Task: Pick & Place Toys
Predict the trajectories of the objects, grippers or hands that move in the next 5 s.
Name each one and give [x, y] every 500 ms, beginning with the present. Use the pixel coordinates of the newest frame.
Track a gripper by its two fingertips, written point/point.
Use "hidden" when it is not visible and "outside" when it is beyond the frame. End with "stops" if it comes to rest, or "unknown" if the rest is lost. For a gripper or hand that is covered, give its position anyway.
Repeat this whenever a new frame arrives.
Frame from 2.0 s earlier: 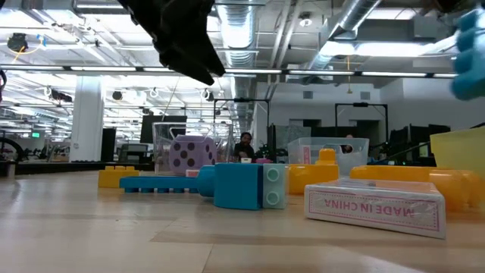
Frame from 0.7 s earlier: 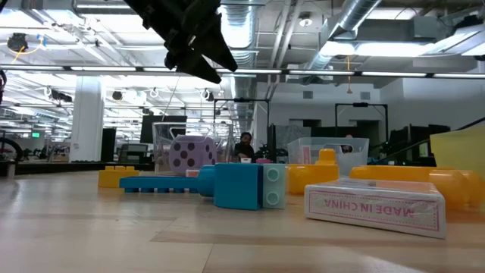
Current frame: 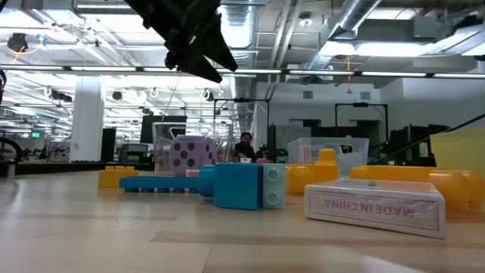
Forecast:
robot's left gripper: [222, 81]/[237, 69] [222, 81]/[236, 69] [222, 81]/[236, 69] [222, 81]/[236, 69] [221, 81]/[236, 70] [221, 81]/[236, 70] [221, 81]/[236, 70] [221, 81]/[236, 70] [222, 81]/[236, 69] [227, 76]/[242, 61] [230, 73]/[246, 56]
robot's right gripper: outside outside outside outside outside outside outside outside [404, 0]/[433, 22] [385, 5]/[406, 23] outside/[402, 15]

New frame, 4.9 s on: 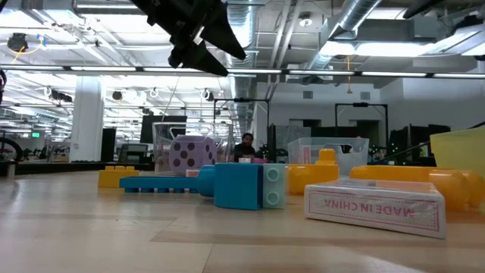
long flat blue brick: [165, 184] [165, 184] [165, 184] [165, 184] [165, 184] [165, 184] [165, 184] [165, 184] [173, 179] [216, 143] [285, 68]
robot's left gripper: [228, 74]/[245, 58] [230, 73]/[247, 55] [230, 73]/[247, 55] [228, 75]/[232, 52] [182, 105]/[171, 87] [160, 151]/[141, 142] [162, 184]/[145, 190] [151, 187]/[144, 190] [155, 184]/[149, 186] [192, 158]/[191, 157] [266, 91]/[270, 81]
robot's right gripper: outside/[403, 18] outside outside outside outside outside outside outside outside outside outside

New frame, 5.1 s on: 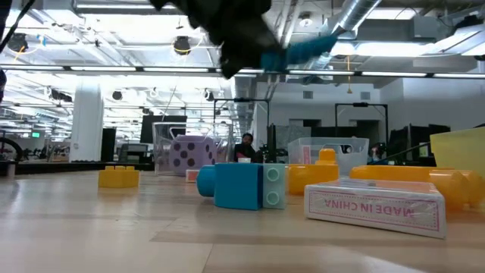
long flat blue brick: [299, 53] hidden hidden hidden hidden [391, 5] hidden hidden hidden hidden hidden
robot's left gripper: [278, 73]/[282, 59] outside outside outside outside [286, 10]/outside [287, 15]/outside [286, 17]/outside [286, 16]/outside [287, 12]/outside [287, 12]/outside

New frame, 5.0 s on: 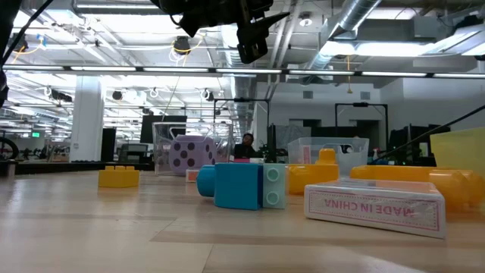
robot's left gripper: [287, 12]/outside [286, 11]/outside [287, 11]/outside [287, 11]/outside [287, 11]/outside outside [275, 41]/outside [220, 118]/[190, 96] [217, 144]/[191, 129] [210, 176]/[185, 167] [220, 182]/[198, 174]
robot's right gripper: outside outside outside outside outside outside outside/[470, 5] outside/[428, 4] outside/[422, 7] stops

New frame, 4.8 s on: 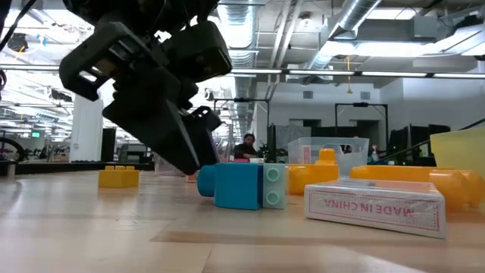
mint green brick: [274, 186] [274, 186] [277, 186] [286, 193] [265, 199] stops
robot's left gripper: [215, 179]/[192, 170] [220, 181]/[202, 175] [220, 188]/[207, 184] [215, 189]/[208, 187] [202, 159]/[198, 156] [240, 146]/[217, 118] [254, 169]/[234, 149] [245, 183]/[230, 183] [258, 173]/[235, 175] [262, 180]/[236, 184] [264, 178]/[241, 180]

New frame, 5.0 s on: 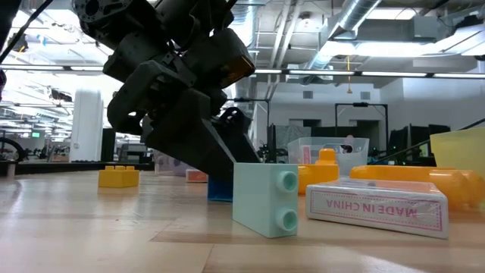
large blue block: [237, 183] [243, 182] [247, 181] [247, 181] [243, 182] [231, 183] [228, 183] [231, 179] [264, 100] [278, 26] [288, 5]
robot's left gripper: [264, 178]/[241, 180] [257, 176]/[238, 177] [255, 153]/[244, 151] [281, 129]/[252, 119] [291, 161]/[252, 158] [263, 185]/[215, 186] [265, 185]/[223, 183] [262, 186]/[229, 183] [278, 122]/[267, 105] [284, 55]/[282, 12] [299, 0]/outside
robot's right gripper: outside/[428, 8] outside/[427, 7] outside/[426, 7] outside/[425, 5] outside/[430, 5] outside/[430, 6] outside/[430, 6] outside/[429, 6] outside/[412, 2] outside outside

